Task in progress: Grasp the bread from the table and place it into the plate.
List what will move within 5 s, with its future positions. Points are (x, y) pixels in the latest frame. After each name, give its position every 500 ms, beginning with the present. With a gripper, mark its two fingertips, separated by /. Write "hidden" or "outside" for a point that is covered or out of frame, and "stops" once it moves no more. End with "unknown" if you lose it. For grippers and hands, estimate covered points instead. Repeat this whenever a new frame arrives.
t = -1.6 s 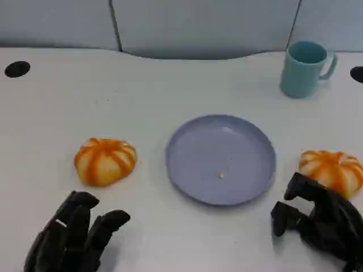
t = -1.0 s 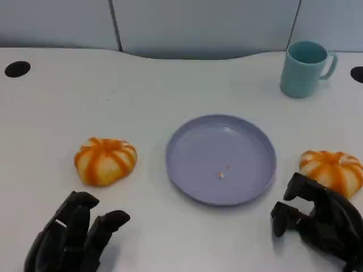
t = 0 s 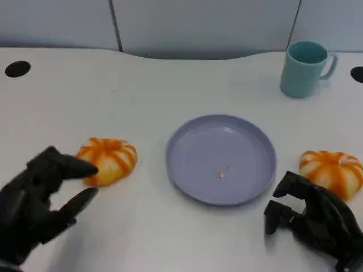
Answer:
orange striped bread roll: (105, 162) (105, 162) (105, 162) (105, 162) (105, 162) (106, 161) (108, 160) (110, 157) (114, 157) (117, 153) (136, 132)
left gripper: (96, 190)/(97, 169) (92, 190)/(108, 139) (88, 191)/(119, 108) (92, 190)/(120, 116) (96, 189)/(121, 124) (98, 190)/(119, 131) (98, 191)/(113, 140) (104, 185)/(118, 139) (110, 183)/(124, 141) (109, 181)/(124, 146) (127, 161)/(143, 127)

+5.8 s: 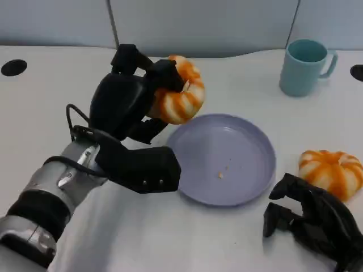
orange striped bread roll: (174, 90) (188, 107) (203, 124) (218, 142) (217, 143) (221, 159) (220, 163) stops
left gripper: (164, 121)/(181, 88) (176, 136)/(197, 104) (188, 151)/(213, 121) (200, 167)/(229, 137) (201, 168)/(229, 139) (206, 174)/(230, 121) (206, 172)/(224, 108) (199, 170)/(210, 103) (157, 147)/(152, 118) (140, 177)/(112, 170) (137, 203)/(105, 202)

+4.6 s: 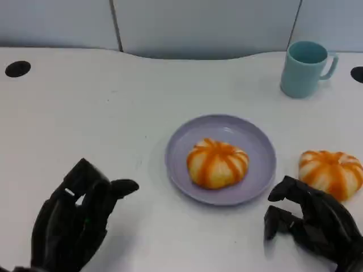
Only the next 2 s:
left gripper: (138, 186)/(105, 182) (136, 208)/(105, 206) (140, 206)/(110, 204) (134, 202)/(104, 193) (132, 202)/(102, 193)
right gripper: (268, 239)/(271, 199) (272, 241)/(274, 203) (279, 239)/(282, 200) (281, 235)/(283, 197) (280, 240)/(280, 201)

